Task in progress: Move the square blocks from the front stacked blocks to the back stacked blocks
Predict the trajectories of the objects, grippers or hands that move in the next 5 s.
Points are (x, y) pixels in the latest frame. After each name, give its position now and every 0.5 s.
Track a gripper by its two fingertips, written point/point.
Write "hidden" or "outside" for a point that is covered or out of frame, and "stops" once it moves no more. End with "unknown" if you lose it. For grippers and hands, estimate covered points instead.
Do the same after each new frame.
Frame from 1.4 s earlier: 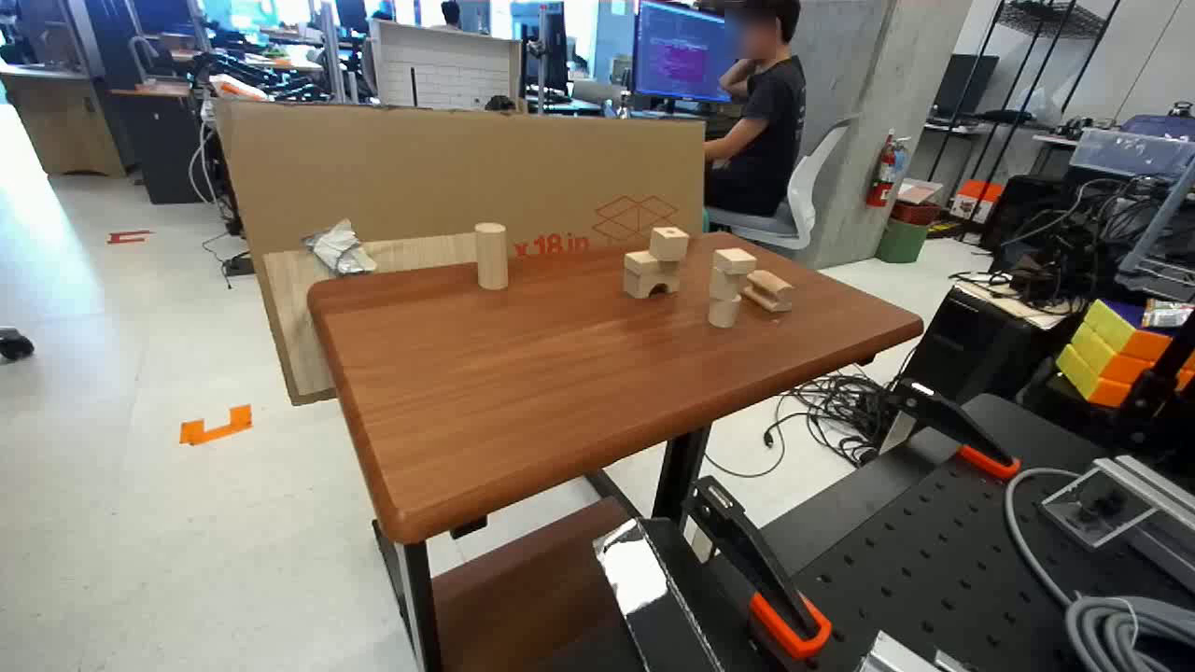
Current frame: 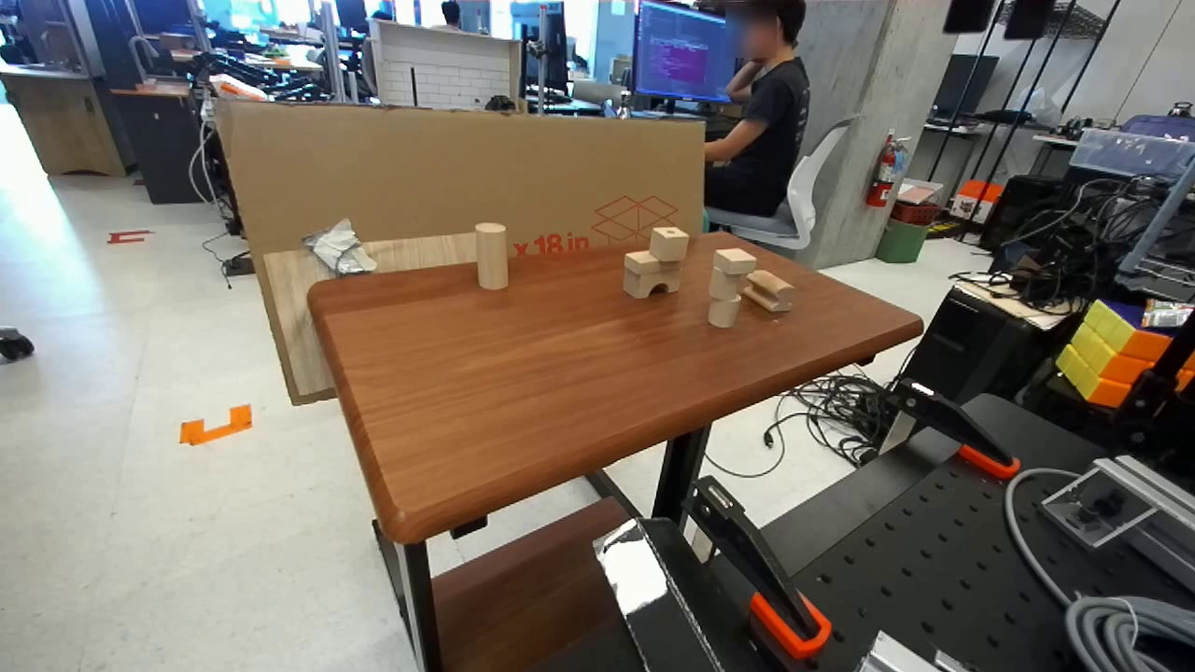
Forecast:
small square wooden block: (736, 261) (736, 261) (736, 261) (736, 261) (736, 261) (737, 261) (733, 258) (735, 216) (731, 179) (710, 189) (693, 195)
gripper: (1024, 37)/(970, 34) (907, 137)/(845, 143) (846, 193)/(783, 199) (812, 228)/(748, 238) (792, 246)/(727, 261) (763, 271)/(730, 280) (748, 272)/(725, 279) (752, 229)/(729, 235) (748, 183)/(724, 187) (726, 201)/(703, 205) (710, 208)/(686, 213)

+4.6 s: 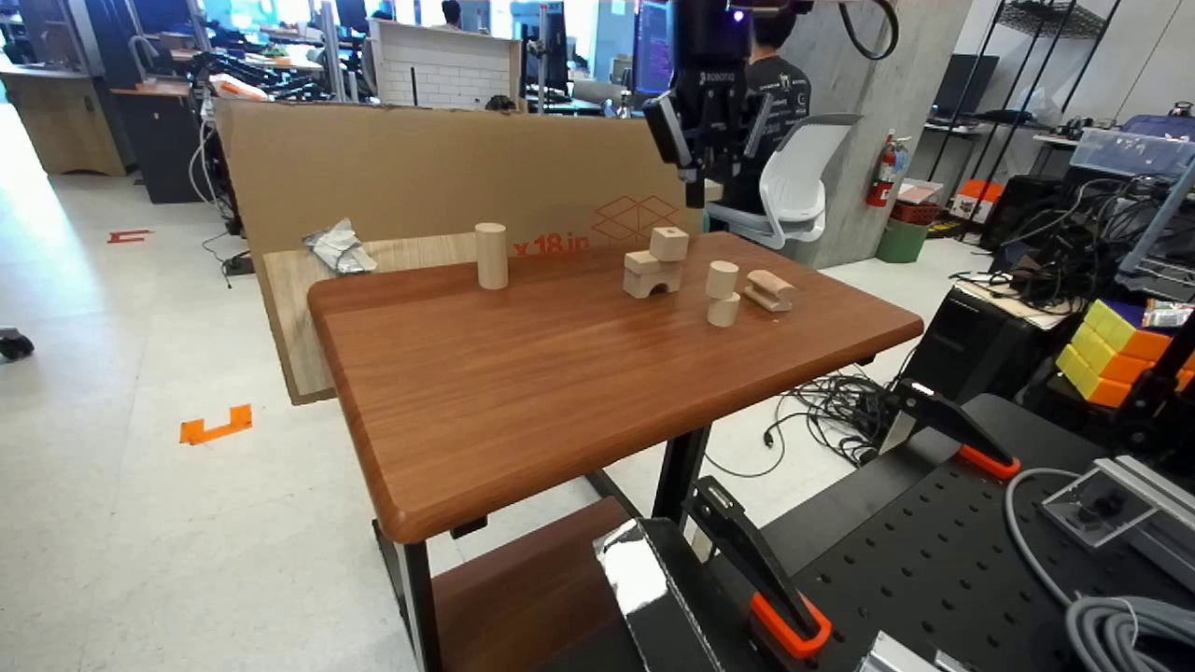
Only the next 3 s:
small square wooden block: (706, 190) (690, 197) (680, 213) (669, 213) (665, 217) stops
gripper: (722, 203)/(699, 208) (707, 209)/(684, 214) (697, 224)/(674, 229) (686, 225)/(663, 230) (697, 212)/(646, 223) (690, 170)/(623, 181) unknown

